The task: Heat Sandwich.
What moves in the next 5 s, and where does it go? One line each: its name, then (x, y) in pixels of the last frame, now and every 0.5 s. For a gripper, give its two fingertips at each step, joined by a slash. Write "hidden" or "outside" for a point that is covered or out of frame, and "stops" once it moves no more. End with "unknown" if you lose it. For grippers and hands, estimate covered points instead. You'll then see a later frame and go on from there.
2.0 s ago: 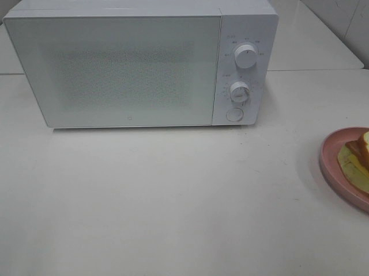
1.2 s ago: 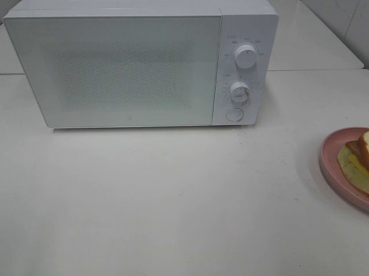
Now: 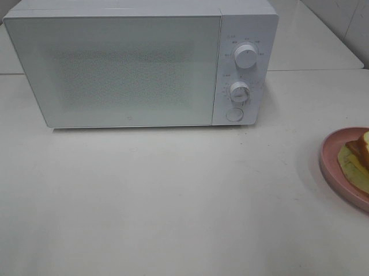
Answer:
black robot gripper: outside outside outside outside (288, 86)/(329, 95) (256, 113)/(306, 117) (242, 125)/(296, 128) (253, 107)/(287, 143) (263, 107)/(272, 170) (262, 114)/(265, 163) (259, 122)/(261, 147)

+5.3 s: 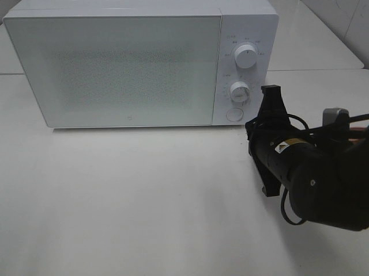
white microwave door: (120, 72) (120, 72) (120, 72) (120, 72) (119, 75) (118, 79) (99, 100) (74, 125) (67, 130) stops
black robot gripper: (257, 126)/(258, 138) (247, 119)/(248, 127) (238, 114)/(239, 119) (234, 113)/(234, 117) (233, 113)/(233, 117) (233, 112)/(233, 116) (232, 112)/(232, 116) (232, 112)/(232, 116) (233, 112)/(233, 116) (237, 113)/(237, 119) (231, 127)/(238, 135)

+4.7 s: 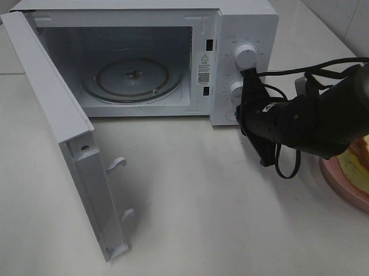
black robot gripper: (239, 113)/(240, 121) (226, 136)/(238, 144) (221, 174)/(245, 173) (255, 193)/(285, 188) (316, 179)/(348, 168) (316, 168)/(353, 155) (315, 178)/(358, 168) (311, 187)/(355, 178) (313, 189)/(352, 182) (336, 185)/(347, 178) (342, 189)/(352, 182)

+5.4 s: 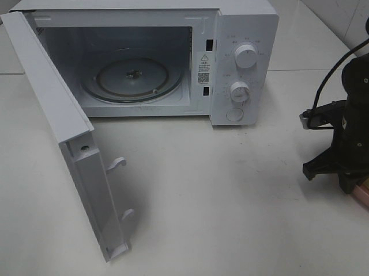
pink plate with sandwich: (368, 168) (368, 167) (368, 158) (362, 151) (336, 151) (309, 153) (274, 155) (234, 151) (212, 145) (198, 133) (183, 126)
black robot gripper: (347, 192)/(355, 185) (349, 198)/(356, 190) (348, 187)/(355, 180) (337, 183)/(344, 176) (323, 186)/(328, 177) (308, 190)/(311, 180) (287, 195)/(289, 184) (261, 193)/(264, 181) (246, 182)/(250, 171) (235, 167)/(238, 157) (224, 158)/(227, 148)

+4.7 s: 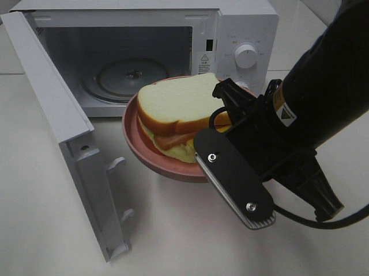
pink plate with sandwich: (191, 128) (178, 125) (164, 124) (150, 122) (138, 113) (127, 102) (121, 95) (129, 82) (132, 76) (132, 72) (134, 76)
black robot gripper: (229, 161)/(233, 151) (220, 155)/(223, 145) (203, 153)/(206, 144) (186, 148)/(190, 140) (171, 137)/(174, 129) (156, 124)/(159, 116) (147, 116)/(149, 109) (148, 102)/(150, 96) (149, 95)/(151, 89) (149, 91)/(151, 85) (150, 95)/(152, 89)

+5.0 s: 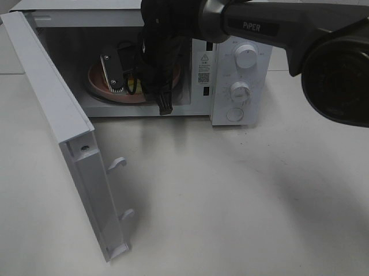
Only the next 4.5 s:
black robot gripper: (150, 95)/(152, 89) (152, 103)/(154, 80) (162, 107)/(163, 73) (181, 117)/(183, 73) (213, 137)/(217, 86) (253, 147)/(269, 103) (316, 175)/(334, 132) (363, 204)/(368, 167) outside outside

